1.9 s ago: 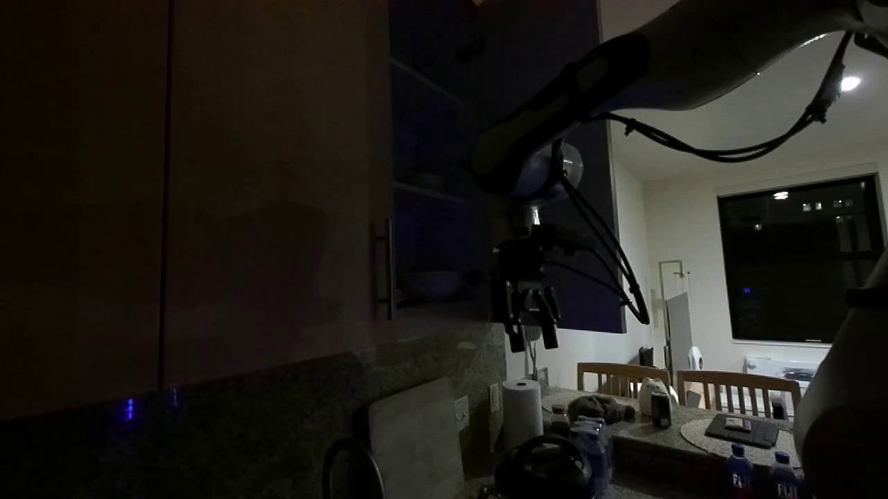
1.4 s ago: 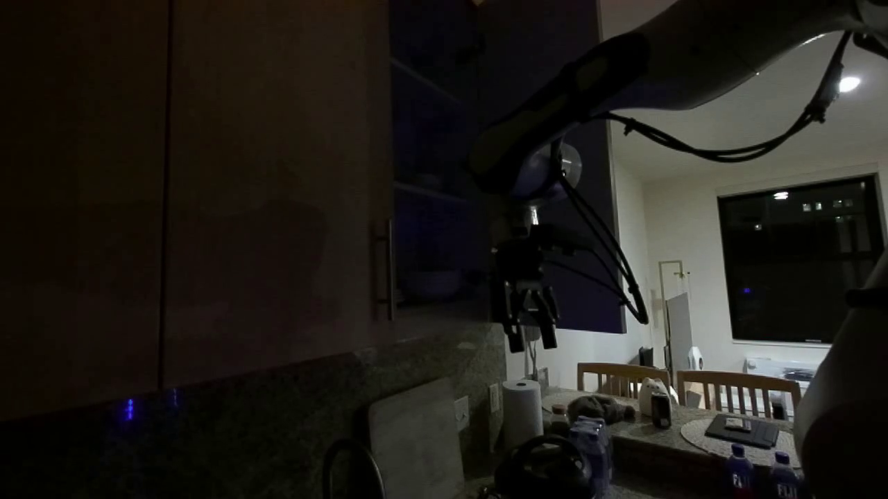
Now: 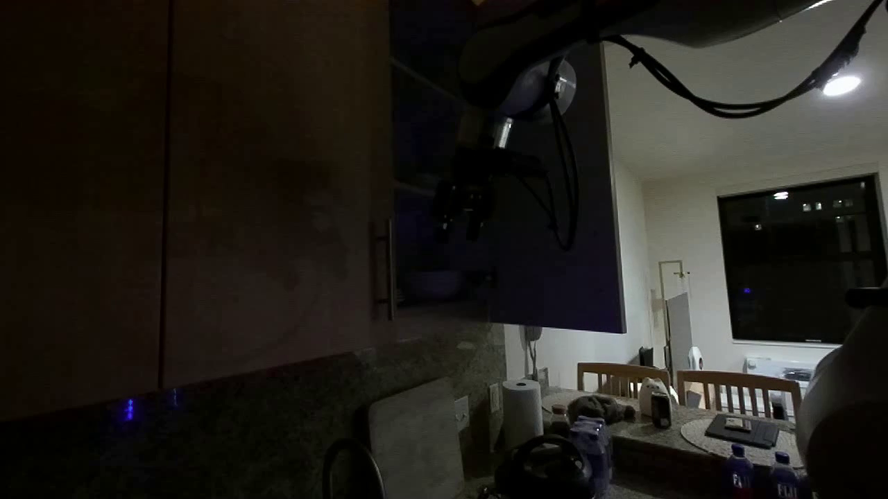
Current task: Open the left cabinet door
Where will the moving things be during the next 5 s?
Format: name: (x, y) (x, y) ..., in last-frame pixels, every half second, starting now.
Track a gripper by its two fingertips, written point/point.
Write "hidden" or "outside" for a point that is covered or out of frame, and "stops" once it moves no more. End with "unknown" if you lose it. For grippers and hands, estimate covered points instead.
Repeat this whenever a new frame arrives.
black robot gripper: (441, 241)/(472, 238) (430, 247)/(454, 247) (419, 253)/(437, 256) (410, 255)/(425, 260) (402, 256)/(415, 262) (393, 257)/(406, 263) (381, 258)/(396, 261) (376, 259)/(392, 261) (375, 259)/(393, 262) (363, 261)/(387, 265) (355, 261)/(384, 266)

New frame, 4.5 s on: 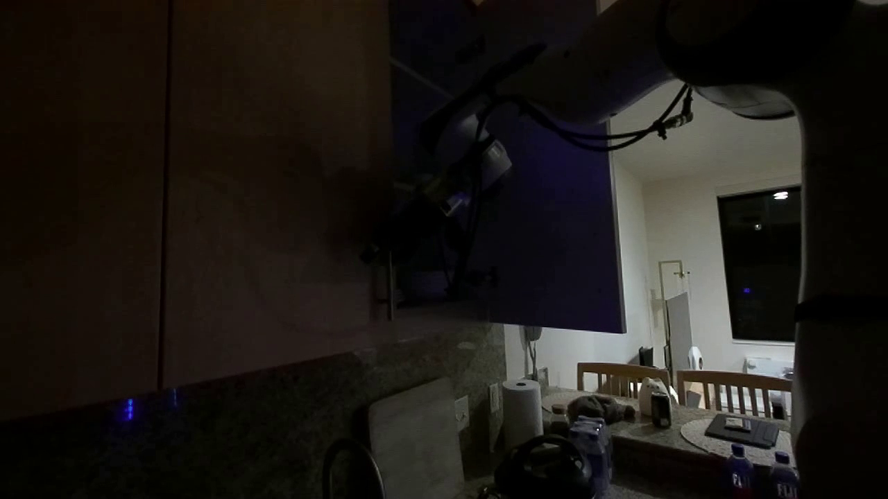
wooden cabinet door with metal handle: (276, 182) (276, 182) (278, 182) (280, 183) (281, 183) (284, 183) (286, 183) (288, 183) (291, 184) stops
black robot gripper: (364, 261)/(387, 265) (356, 261)/(384, 266) (362, 258)/(390, 265) (366, 255)/(395, 264) (365, 256)/(395, 265) (367, 257)/(400, 265) (366, 259)/(404, 268) (368, 258)/(407, 268) (370, 263)/(412, 272) (375, 278)/(416, 285) (373, 286)/(418, 294)

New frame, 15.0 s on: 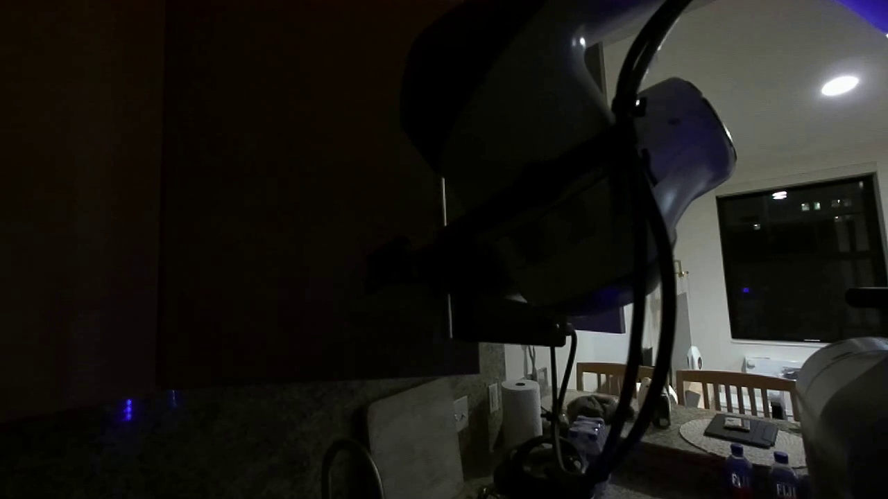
black robot gripper: (365, 287)/(436, 302) (363, 284)/(435, 302) (361, 281)/(435, 301) (361, 277)/(435, 299) (362, 274)/(436, 298) (362, 274)/(436, 298) (362, 274)/(436, 298) (366, 274)/(439, 298) (378, 273)/(447, 298) (397, 270)/(459, 299) (407, 253)/(464, 290)

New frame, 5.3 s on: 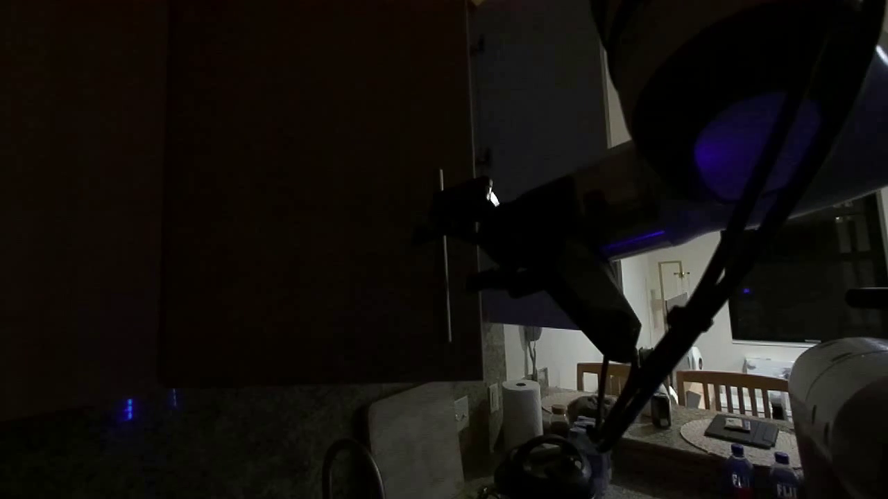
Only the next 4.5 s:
black robot gripper: (413, 241)/(468, 284) (427, 228)/(477, 274) (460, 209)/(507, 254) (499, 181)/(537, 229) (522, 186)/(556, 233) (518, 211)/(557, 249) (500, 228)/(543, 257) (479, 233)/(524, 257) (466, 235)/(514, 257) (472, 229)/(518, 251)

